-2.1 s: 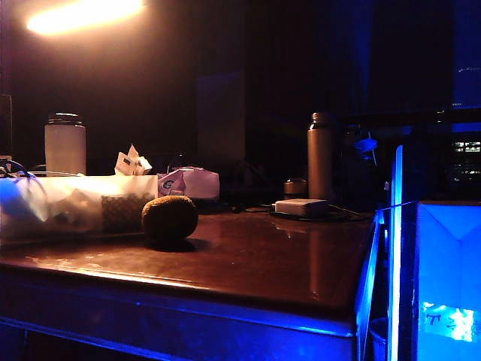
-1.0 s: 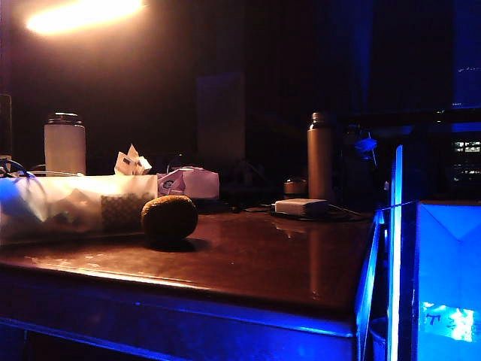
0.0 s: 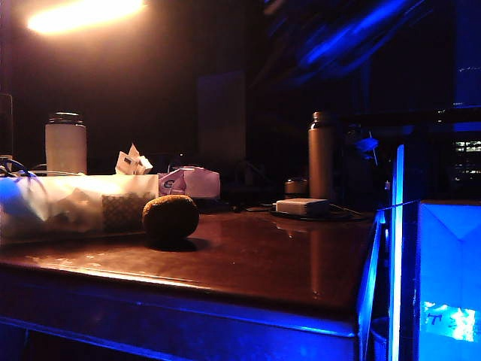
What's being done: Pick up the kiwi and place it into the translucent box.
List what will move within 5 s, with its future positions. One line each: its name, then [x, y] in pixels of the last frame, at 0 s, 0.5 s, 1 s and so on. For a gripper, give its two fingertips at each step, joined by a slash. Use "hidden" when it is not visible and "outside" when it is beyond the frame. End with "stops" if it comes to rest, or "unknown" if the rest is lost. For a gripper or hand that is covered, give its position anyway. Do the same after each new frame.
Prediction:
brown kiwi: [170, 218] [170, 218] [170, 218] [170, 218] [170, 218] [170, 218] [169, 208] [158, 161] [137, 96] [78, 126] [98, 171]
robot's right gripper: [261, 86]/[262, 86] [185, 156]/[194, 157] [156, 187]/[184, 176] [146, 205]/[174, 192] [149, 217]/[176, 206] [147, 229]/[175, 217] [153, 226]/[171, 218] [145, 165]/[163, 159] [120, 100]/[141, 96] [59, 132]/[87, 124] [59, 159]/[99, 147]

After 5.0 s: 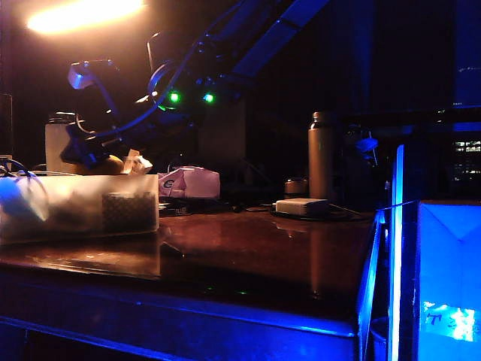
robot's right gripper: [58, 159]/[99, 146] [128, 90]/[131, 90] outside outside outside outside outside outside outside outside outside

